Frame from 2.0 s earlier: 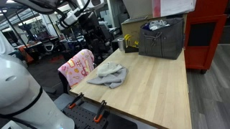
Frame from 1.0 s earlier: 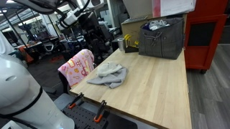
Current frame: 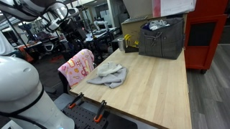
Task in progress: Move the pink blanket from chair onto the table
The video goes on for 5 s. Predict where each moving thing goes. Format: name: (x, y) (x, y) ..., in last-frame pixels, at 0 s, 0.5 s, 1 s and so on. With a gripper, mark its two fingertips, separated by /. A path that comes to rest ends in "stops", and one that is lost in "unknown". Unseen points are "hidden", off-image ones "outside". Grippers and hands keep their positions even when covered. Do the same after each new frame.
gripper: (87, 47)/(79, 49) (82, 45)/(74, 47) (80, 44)/(72, 46) (77, 46)/(69, 47) (76, 47)/(68, 48) (78, 47)/(70, 47) (76, 47)/(69, 47) (78, 51)/(70, 51) (79, 54)/(72, 54) (76, 54)/(73, 54) (79, 52)/(74, 53)

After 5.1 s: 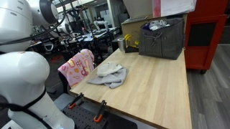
pink patterned blanket: (77, 67) (77, 67) (77, 67) (78, 66) (78, 64) (79, 62) (80, 61) (80, 60) (80, 60) (82, 61) (83, 62)
gripper: (80, 52)/(74, 54) (80, 56)/(73, 57) (78, 56)/(76, 57) (76, 55)/(76, 55) (75, 52)/(74, 52) (76, 46)/(76, 46) (80, 44)/(79, 44) (76, 43)/(76, 43) (80, 45)/(80, 45) (86, 48)/(86, 48) (88, 49)/(88, 49)

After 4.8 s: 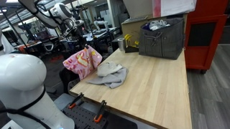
pink patterned blanket: (83, 62) (83, 62) (83, 62) (86, 64) (85, 66) stops
gripper: (88, 48)/(87, 49) (87, 48)/(87, 49) (87, 49)/(87, 49) (100, 48)/(100, 48) (125, 45)/(125, 45) (113, 47)/(113, 47) (101, 48)/(98, 47) (104, 56)/(99, 55) (103, 63)/(96, 62) (102, 70)/(96, 68) (99, 72)/(95, 70)

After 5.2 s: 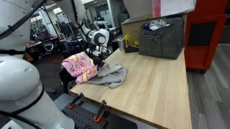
pink patterned blanket: (84, 67) (85, 66) (89, 65) (98, 65) (108, 66) (117, 67) (124, 69) (126, 73) (129, 81) stops
gripper: (98, 71)/(96, 69) (99, 67)/(98, 67) (112, 59)/(111, 59) (127, 56)/(127, 56) (140, 53)/(140, 53) (153, 53)/(152, 54) (158, 58)/(158, 58) (157, 64)/(158, 64) (141, 54)/(144, 54) (111, 43)/(116, 43) (108, 43)/(108, 42)

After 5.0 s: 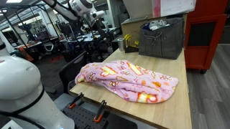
gripper: (108, 43)/(108, 42) (104, 52)/(102, 51) (95, 61)/(94, 61) (100, 70)/(100, 70) (109, 73)/(109, 73) (120, 72)/(120, 72) (129, 72)/(129, 72) (131, 70)/(131, 70) (114, 59)/(114, 59) (93, 45)/(93, 45) (88, 38)/(88, 38)

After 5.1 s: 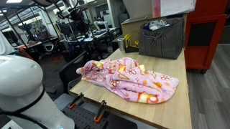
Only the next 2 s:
gripper: (88, 38)/(88, 38) (87, 35)/(86, 35) (89, 30)/(81, 32) (90, 28)/(80, 32) (90, 29)/(80, 32)

